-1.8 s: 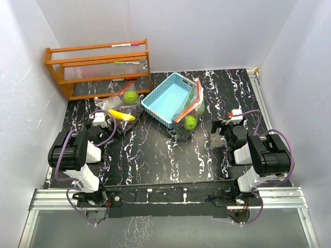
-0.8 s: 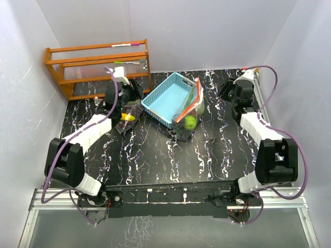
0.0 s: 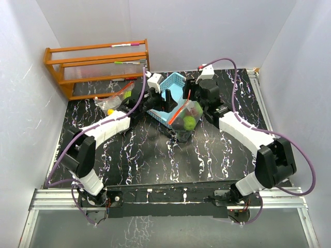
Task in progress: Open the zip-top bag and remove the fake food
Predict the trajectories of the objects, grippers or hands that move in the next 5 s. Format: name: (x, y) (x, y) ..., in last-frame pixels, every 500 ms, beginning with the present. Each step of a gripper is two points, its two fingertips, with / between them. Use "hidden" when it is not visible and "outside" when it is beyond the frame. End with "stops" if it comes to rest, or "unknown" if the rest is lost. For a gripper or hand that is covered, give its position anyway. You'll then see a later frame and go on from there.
clear zip-top bag of fake food with orange zipper: (186, 116) (187, 113) (189, 114) (189, 116) (181, 118) (177, 120) (176, 119) (176, 119) (176, 119) (171, 126) (168, 129)
robot's left gripper: (165, 100)/(177, 103) (168, 99)/(180, 103) (182, 111)/(188, 114) (187, 116)/(187, 116) (176, 111)/(177, 112) (169, 111)/(169, 111) (164, 111)/(164, 112) (165, 112)/(165, 112) (162, 110)/(168, 113) (166, 95)/(179, 103) (169, 94)/(175, 97)
robot's right gripper: (184, 88)/(195, 87) (190, 83)/(191, 83) (189, 81)/(196, 81) (188, 89)/(190, 89) (197, 82)/(198, 82) (188, 85)/(202, 84) (191, 95)/(196, 94) (188, 96)/(189, 92) (187, 97)/(187, 97) (176, 101)/(176, 100) (177, 104)/(178, 103)

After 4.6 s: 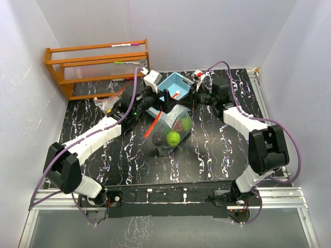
robot's left gripper: (165, 93)/(178, 100) (170, 93)/(176, 96) (174, 93)/(178, 95) (176, 94)/(178, 95) (178, 95)/(180, 96) (179, 95)/(179, 96) (176, 97)/(177, 97) (175, 99)/(175, 100) (178, 103)/(178, 103) (178, 104)/(178, 105) (176, 101)/(176, 102)
robot's right gripper: (176, 102)/(177, 102) (177, 104)/(177, 104) (176, 106)/(177, 106) (176, 107)/(176, 106) (176, 107)/(176, 106) (176, 107)/(177, 106) (179, 101)/(180, 100) (179, 104)/(184, 97) (177, 108)/(181, 99) (172, 108)/(173, 104) (175, 105)/(175, 105)

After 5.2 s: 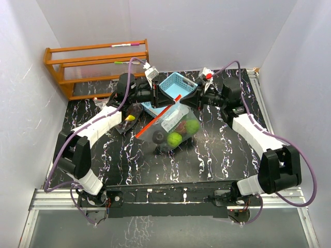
clear zip-top bag of fake food with orange zipper: (169, 126) (177, 119) (167, 127) (168, 130) (169, 131) (168, 129) (167, 127) (167, 129) stops
robot's left gripper: (175, 101)/(175, 101) (171, 104)/(172, 104) (156, 114)/(157, 115) (161, 118)/(162, 118) (162, 119)/(163, 119) (161, 117)/(162, 118) (158, 118)/(158, 118) (158, 119)/(159, 120) (158, 119)/(159, 120) (156, 118)/(157, 118) (152, 126)/(153, 126)
robot's right gripper: (180, 100)/(180, 100) (188, 92)/(189, 92) (206, 78)/(207, 77) (173, 101)/(177, 88) (165, 104)/(167, 96) (167, 100)/(167, 99) (186, 81)/(187, 81) (163, 96)/(169, 85) (162, 98)/(163, 97) (170, 91)/(170, 91) (186, 79)/(187, 78)

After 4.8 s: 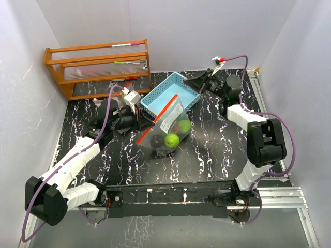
clear zip-top bag of fake food with orange zipper: (166, 128) (165, 130) (165, 132) (165, 134) (170, 126) (176, 120) (180, 124) (181, 125) (182, 126) stops
robot's left gripper: (154, 122)/(154, 123) (153, 126)/(153, 127) (154, 124)/(155, 125) (154, 123)/(155, 124) (151, 123)/(152, 123) (149, 124)/(150, 125) (159, 128)/(160, 128) (170, 129)/(170, 129) (176, 125)/(177, 125) (176, 124)/(177, 125) (174, 123)/(178, 125)
robot's right gripper: (183, 81)/(183, 81) (169, 92)/(172, 84) (159, 114)/(159, 104) (161, 115)/(161, 114) (175, 99)/(176, 98) (177, 93)/(179, 88) (169, 90)/(180, 87) (187, 95)/(195, 96) (194, 105)/(203, 108) (199, 109)/(207, 113) (197, 113)/(198, 113)

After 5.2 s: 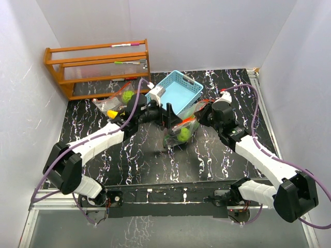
clear zip-top bag of fake food with orange zipper: (185, 126) (185, 125) (185, 125) (184, 124) (173, 119) (145, 110) (153, 121) (158, 130) (159, 130) (158, 129) (157, 127)
long green fake chili pepper: (179, 127) (180, 126) (183, 126) (182, 124) (180, 122) hidden (151, 118) (156, 128) stops
robot's left gripper: (171, 114)/(182, 120) (182, 105)/(191, 111) (188, 107)/(196, 112) (195, 107)/(195, 107) (180, 95)/(180, 96) (149, 78)/(150, 78) (159, 111)/(159, 111) (169, 114)/(169, 114) (170, 114)/(170, 114) (170, 111)/(170, 111) (169, 108)/(169, 108)
robot's right gripper: (196, 113)/(196, 113) (195, 112)/(196, 112) (195, 114)/(196, 114) (195, 114)/(195, 114) (177, 106)/(178, 106) (139, 100)/(140, 99) (169, 136)/(170, 136) (173, 133)/(181, 132) (169, 125)/(173, 125) (166, 123)/(170, 123) (160, 119)/(168, 119)

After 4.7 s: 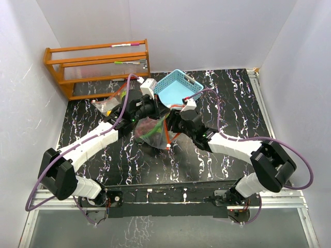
clear zip-top bag of fake food with orange zipper: (158, 128) (157, 126) (159, 125) (160, 124) (159, 122) (156, 122) (154, 122) (151, 122) (149, 123) stops
light blue plastic basket: (175, 94) (175, 94) (175, 94) (175, 94) (175, 94) (171, 95) (169, 96) (169, 97) (168, 98) (169, 99) (175, 98)
long green fake chili pepper: (154, 129) (154, 128) (157, 126) (161, 123) (168, 115) (170, 98) (171, 87) (171, 93) (172, 99) (171, 101) (175, 103)
robot's left gripper: (170, 110)/(170, 110) (167, 106)/(167, 106) (169, 107)/(169, 107) (168, 107)/(168, 107) (166, 105)/(167, 105) (152, 107)/(153, 107) (140, 114)/(141, 114) (131, 113)/(132, 113) stops
robot's right gripper: (162, 121)/(170, 122) (159, 117)/(168, 117) (162, 112)/(165, 112) (164, 110)/(167, 110) (173, 105)/(176, 105) (174, 80)/(177, 79) (179, 68)/(182, 68) (177, 75)/(180, 75) (173, 82)/(184, 83) (170, 90)/(175, 91) (179, 102)/(184, 102)

